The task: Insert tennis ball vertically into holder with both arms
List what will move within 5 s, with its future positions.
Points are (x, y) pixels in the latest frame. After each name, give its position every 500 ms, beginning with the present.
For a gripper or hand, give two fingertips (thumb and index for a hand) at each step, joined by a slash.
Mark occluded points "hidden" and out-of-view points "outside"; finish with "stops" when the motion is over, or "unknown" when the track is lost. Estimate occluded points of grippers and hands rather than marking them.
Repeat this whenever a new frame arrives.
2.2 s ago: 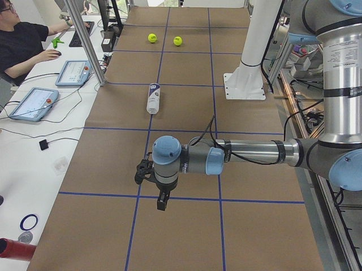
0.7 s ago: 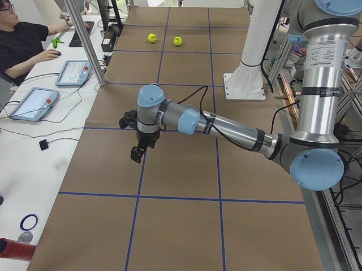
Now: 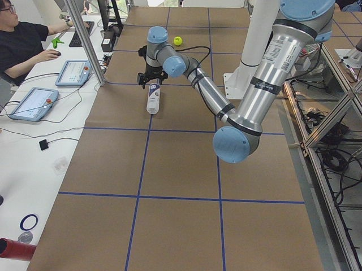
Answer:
clear tennis ball can: (153, 98) (153, 98) (153, 98) (153, 98) (153, 98) (153, 98) (153, 99) (153, 99) (153, 99) (149, 93) (154, 82)
hand on the right: (84, 27)/(90, 26) (80, 29)/(85, 29) (78, 31)/(82, 30) (81, 28)/(86, 27) (83, 26)/(90, 25) stops
robot's left gripper: (144, 88)/(159, 85) (149, 69)/(163, 70) (152, 68)/(165, 71) (153, 76)/(165, 78) (151, 80)/(164, 83) (149, 83)/(161, 86) (148, 83)/(160, 86) (148, 85)/(160, 88) (148, 86)/(160, 89) (146, 79)/(156, 82) (146, 62)/(155, 65)

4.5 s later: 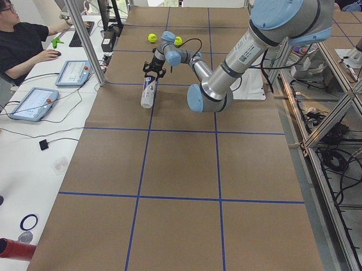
clear tennis ball can: (148, 92) (154, 82) (160, 71) (162, 70) (165, 72) (169, 74) stops
robot's left gripper: (146, 77)/(156, 81) (146, 61)/(156, 64) (152, 57)/(161, 54) (155, 60)/(163, 54) (162, 65)/(171, 60) (164, 66)/(173, 61) (164, 66)/(173, 61) (164, 66)/(175, 60) (165, 53)/(177, 47) (163, 66)/(174, 58) (164, 90)/(174, 81)
robot's right gripper: (182, 6)/(183, 3) (182, 6)/(183, 3) (182, 6)/(183, 3) (181, 6)/(182, 2) (181, 6)/(182, 2) (181, 6)/(182, 2) (182, 6)/(183, 3) (182, 6)/(183, 3) (182, 6)/(182, 2) (178, 9)/(178, 6) (178, 20)/(179, 16)

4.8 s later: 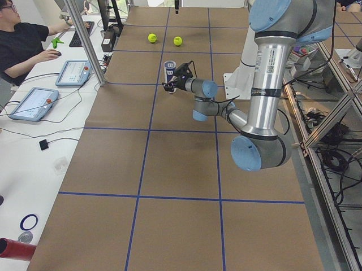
yellow tennis ball: (178, 41) (178, 41) (178, 41) (177, 40) (176, 39) (175, 37) (172, 35) (167, 33) (164, 32) stops
green-handled tool: (57, 42) (57, 42) (57, 42) (57, 42) (57, 42) (57, 42) (55, 42) (51, 41) (49, 41) stops
hand on the left: (55, 51)/(61, 53) (52, 48)/(57, 50) (48, 45)/(52, 47) (46, 43)/(50, 45) (49, 42)/(53, 45) (52, 42)/(56, 45) (52, 41)/(56, 44) (49, 40)/(52, 43) (46, 40)/(50, 43) stops
robot's left gripper: (163, 83)/(173, 74) (167, 96)/(176, 86) (168, 95)/(176, 85) (168, 96)/(176, 86) (168, 96)/(176, 86) (167, 96)/(176, 87) (169, 94)/(178, 85) (175, 91)/(183, 82) (174, 88)/(182, 80) (172, 87)/(180, 80) (169, 84)/(177, 77)
robot's right gripper: (178, 15)/(179, 11) (178, 29)/(179, 24) (178, 38)/(178, 32) (178, 42)/(178, 37) (178, 44)/(178, 39) (177, 44)/(177, 40) (172, 37)/(172, 34) (166, 34)/(166, 32) stops

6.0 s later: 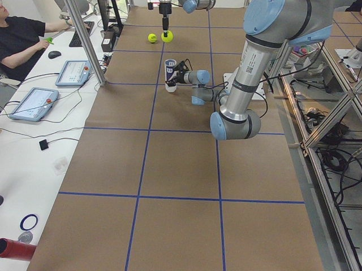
yellow tennis ball: (167, 36) (169, 40) (171, 44) (173, 48) (169, 51) (165, 54) (163, 57) (166, 71) (170, 84) stops
robot's right gripper: (166, 38)/(167, 37) (169, 42)/(169, 41) (172, 46)/(172, 45) (173, 49)/(173, 48) (166, 55)/(167, 52) (163, 57)/(164, 54) (161, 58)/(163, 55) (163, 61)/(164, 58) (164, 61)/(165, 56) (164, 58)/(165, 54) (159, 54)/(160, 50)

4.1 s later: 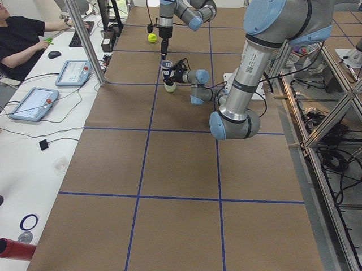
robot's right gripper: (164, 60)/(165, 56) (163, 58)/(165, 54) (157, 53)/(159, 48) (151, 46)/(151, 41) (148, 38)/(147, 31) (152, 32)/(150, 25) (155, 34)/(152, 27) (153, 38)/(150, 31) (154, 42)/(151, 35) (153, 40)/(151, 36) (146, 31)/(145, 28)

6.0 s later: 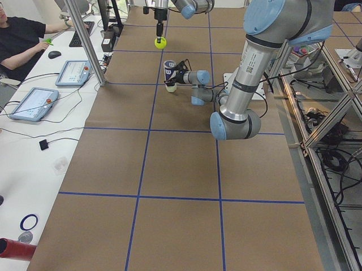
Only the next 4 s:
yellow tennis ball: (161, 43) (164, 52) (167, 61) (169, 71) (170, 80) stops
robot's left gripper: (165, 82)/(173, 74) (165, 82)/(173, 74) (165, 82)/(173, 75) (165, 83)/(173, 75) (165, 83)/(173, 75) (170, 87)/(178, 80) (182, 90)/(190, 83) (190, 94)/(200, 86) (175, 101)/(185, 92)
robot's right gripper: (159, 44)/(160, 43) (167, 58)/(167, 55) (168, 61)/(169, 58) (167, 58)/(168, 54) (166, 54)/(167, 51) (164, 49)/(165, 47) (163, 48)/(164, 45) (158, 40)/(160, 38) (155, 28)/(155, 25)

